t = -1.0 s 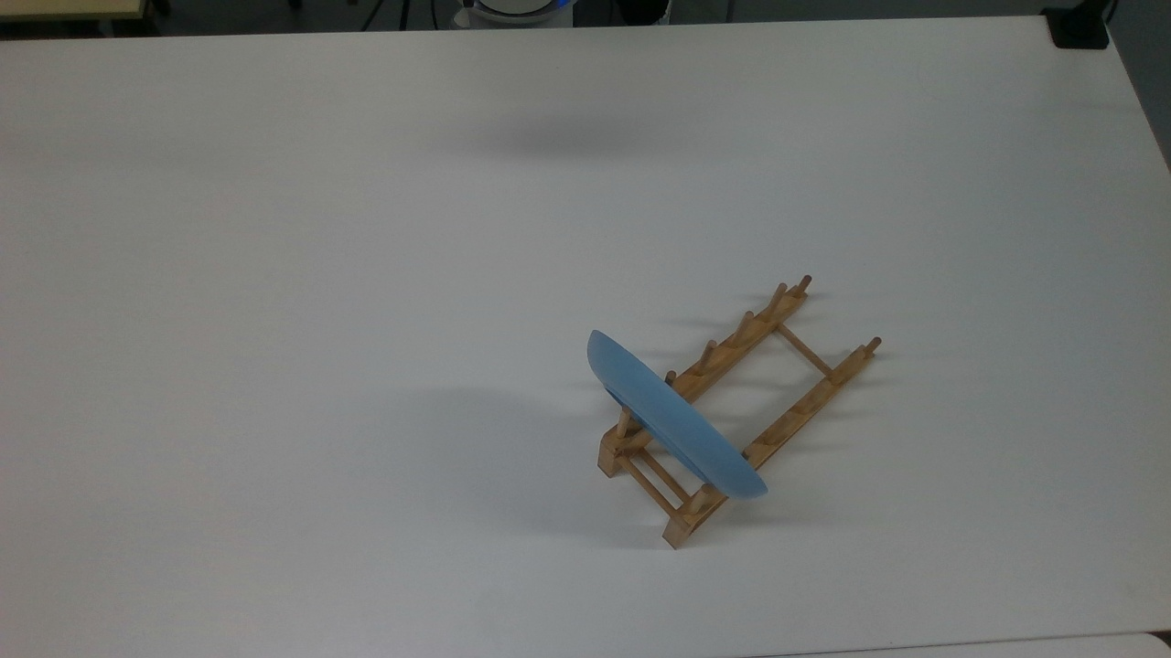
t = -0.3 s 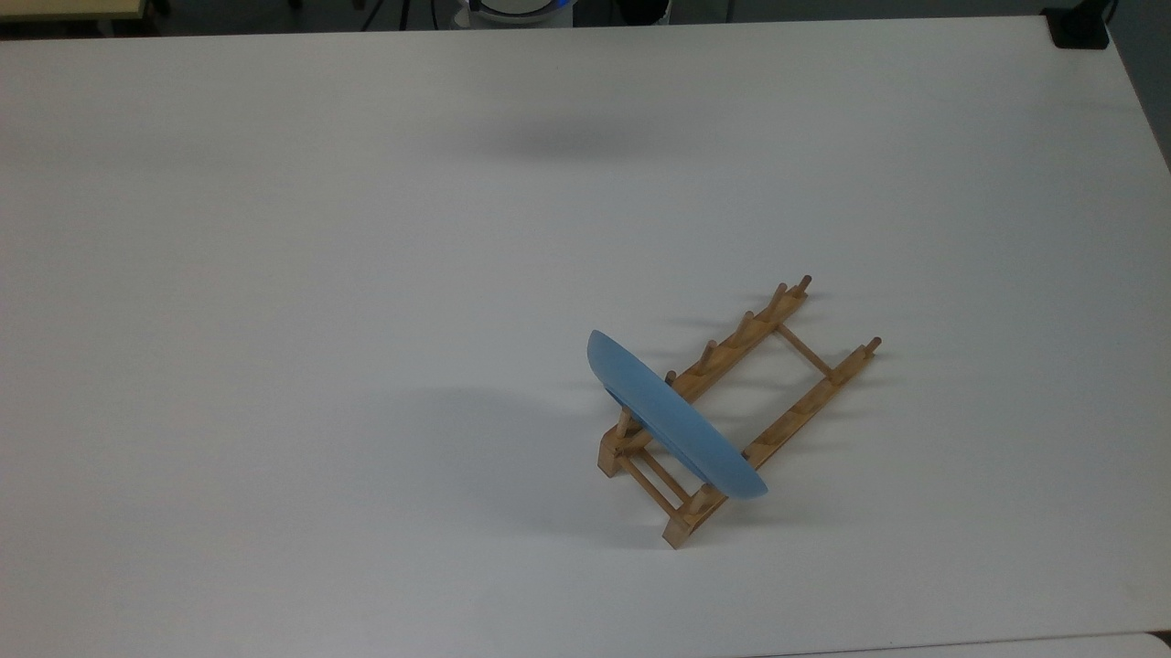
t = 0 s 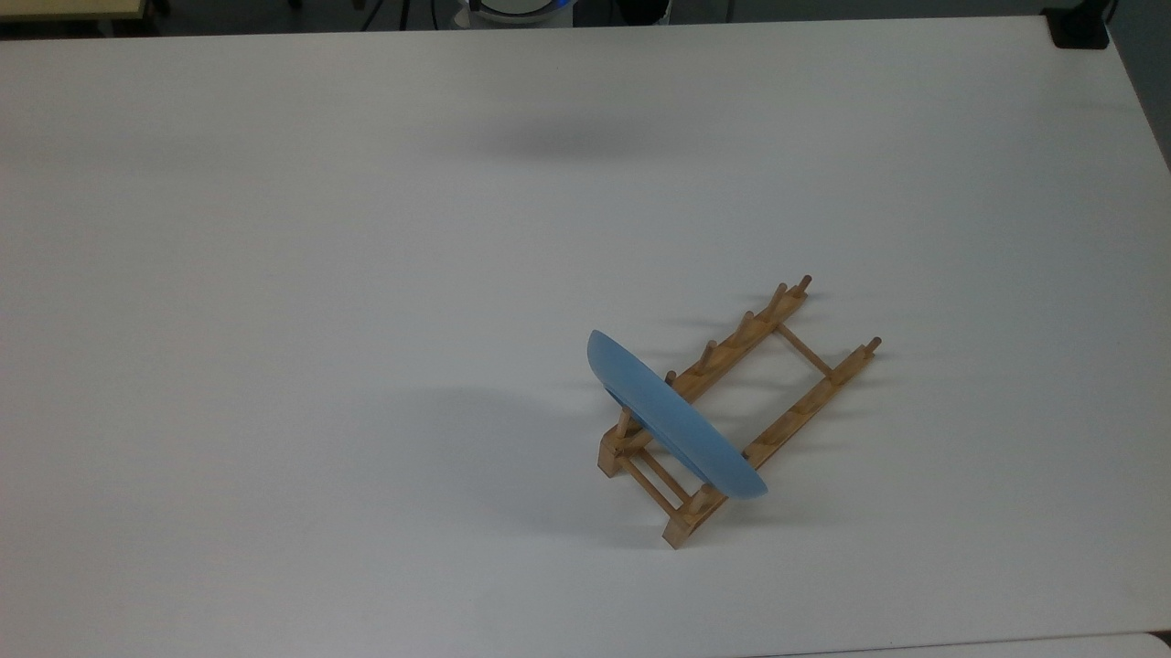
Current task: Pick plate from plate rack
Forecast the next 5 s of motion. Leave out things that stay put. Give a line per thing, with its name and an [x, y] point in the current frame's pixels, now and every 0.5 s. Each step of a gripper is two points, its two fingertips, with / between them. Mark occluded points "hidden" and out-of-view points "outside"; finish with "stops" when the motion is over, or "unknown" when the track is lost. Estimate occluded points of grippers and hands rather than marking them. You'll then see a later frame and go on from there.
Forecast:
blue plate: [675, 415] [675, 415] [675, 415] [675, 415] [675, 415] [675, 415] [675, 415] [695, 433] [709, 452] [690, 431] [690, 431]
gripper: [366, 4]/[472, 6] [368, 9]/[473, 11] [375, 43]/[479, 32] [382, 97]/[497, 85] [499, 221]/[618, 221] [560, 320]/[670, 334] [570, 362]/[662, 380] [630, 374]/[666, 380] [642, 369]/[657, 372] [641, 322]/[648, 324] [607, 330]/[679, 345]

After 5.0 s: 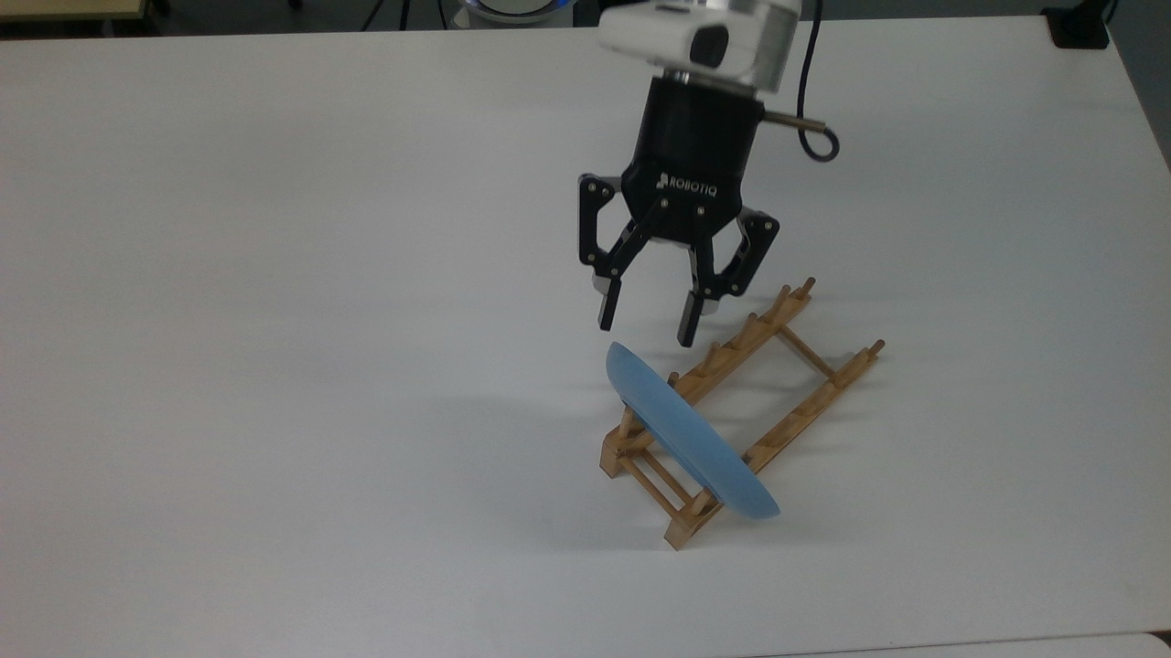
blue plate: [690, 431] [690, 431] [699, 444] [690, 432] [636, 341] [539, 164] [464, 127] [460, 174] [473, 208] [474, 220] [468, 217]
wooden plate rack: [737, 411] [737, 411] [752, 426] [770, 470] stops
gripper: [608, 329]/[677, 343] [607, 358]/[685, 374] [632, 387]/[652, 390] [636, 380]/[649, 383] [569, 274]/[584, 277] [466, 112]/[480, 111] [375, 116]/[386, 113] [391, 171]/[400, 169] [399, 205]/[411, 202] [366, 208]/[427, 197] [344, 152]/[434, 150]

